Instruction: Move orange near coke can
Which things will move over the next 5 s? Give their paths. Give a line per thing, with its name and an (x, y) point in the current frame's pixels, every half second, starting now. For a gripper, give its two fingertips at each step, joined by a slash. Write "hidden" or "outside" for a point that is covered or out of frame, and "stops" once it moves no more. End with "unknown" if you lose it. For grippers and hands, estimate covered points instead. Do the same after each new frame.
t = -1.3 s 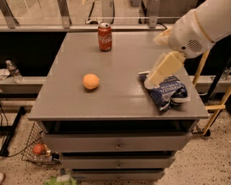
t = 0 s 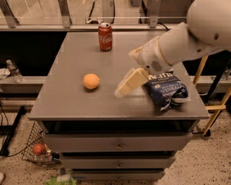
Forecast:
orange: (91, 81) (91, 81) (91, 81) (91, 81) (91, 81) (91, 82) (93, 82) (111, 78) (123, 72) (128, 68) (129, 61)
robot gripper: (118, 94)/(130, 55) (106, 96)/(120, 60) (94, 98)/(111, 65) (87, 95)/(104, 66) (82, 92)/(96, 68) (83, 87)/(91, 73) (85, 86)/(93, 73) (103, 81)/(111, 68) (116, 76)/(123, 63) (120, 72)/(129, 59) (121, 64)/(131, 53)

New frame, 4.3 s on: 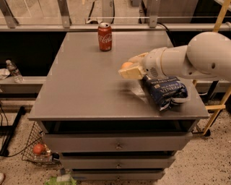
orange: (129, 70) (128, 64) (129, 55) (129, 48) (126, 46) (123, 44) (118, 43) (115, 44) (112, 46) stops
robot gripper: (121, 73)/(129, 60) (121, 67)/(130, 55) (122, 57)/(132, 47) (122, 50)/(132, 41) (120, 48)/(129, 39) (117, 45)/(126, 37) (113, 43)/(122, 37) (109, 44)/(118, 37) (106, 46)/(115, 39) stops

